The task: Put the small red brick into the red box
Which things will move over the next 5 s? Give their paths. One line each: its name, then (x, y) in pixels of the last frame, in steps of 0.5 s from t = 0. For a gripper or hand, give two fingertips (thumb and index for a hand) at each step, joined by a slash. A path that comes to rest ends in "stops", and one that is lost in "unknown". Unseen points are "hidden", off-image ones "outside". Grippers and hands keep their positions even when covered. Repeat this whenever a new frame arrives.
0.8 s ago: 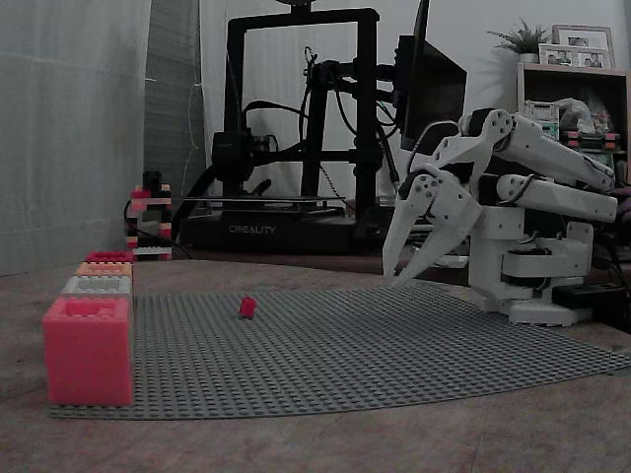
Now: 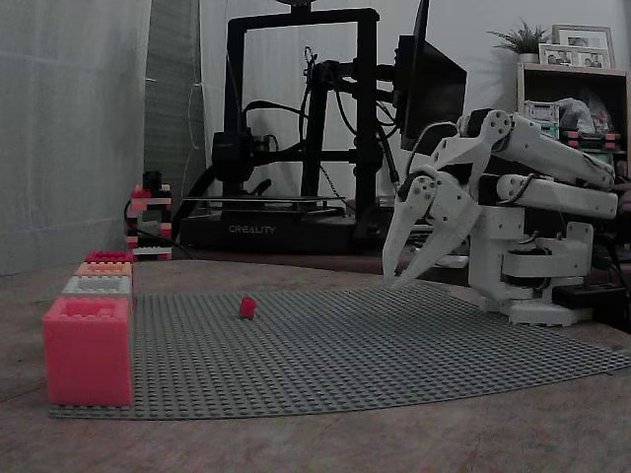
small red brick: (247, 307) (247, 307) (247, 307) (247, 306) (246, 305) (246, 305) (246, 305) (246, 305) (208, 275) (145, 223) hidden
human hand: outside outside (583, 164)/(581, 151) (577, 165)/(573, 153) (576, 166)/(572, 154) (577, 166)/(573, 154) (577, 166)/(573, 154) (574, 166)/(570, 154) (569, 168)/(565, 155) (561, 171)/(558, 157) (559, 171)/(556, 158)
gripper: (391, 283)/(391, 283) (338, 259)/(325, 253) (273, 293)/(250, 286) (255, 312)/(236, 308) (257, 315)/(237, 311) (263, 314)/(239, 311) (261, 308)/(237, 304) (253, 305)/(241, 303) (234, 297)/(228, 296) (141, 227)/(137, 223) (113, 232)/(110, 228)

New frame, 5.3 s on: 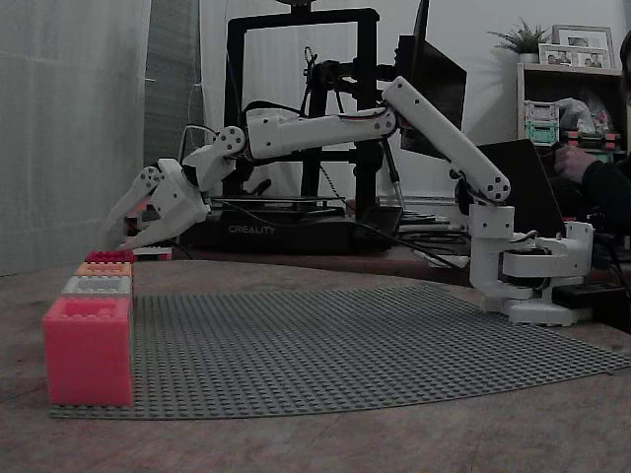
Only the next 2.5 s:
human hand: (558, 171)/(555, 159) (579, 165)/(576, 153) outside outside outside outside
gripper: (114, 247)/(107, 236) (140, 225)/(140, 225) (312, 252)/(312, 252) (392, 286)/(392, 286) stops

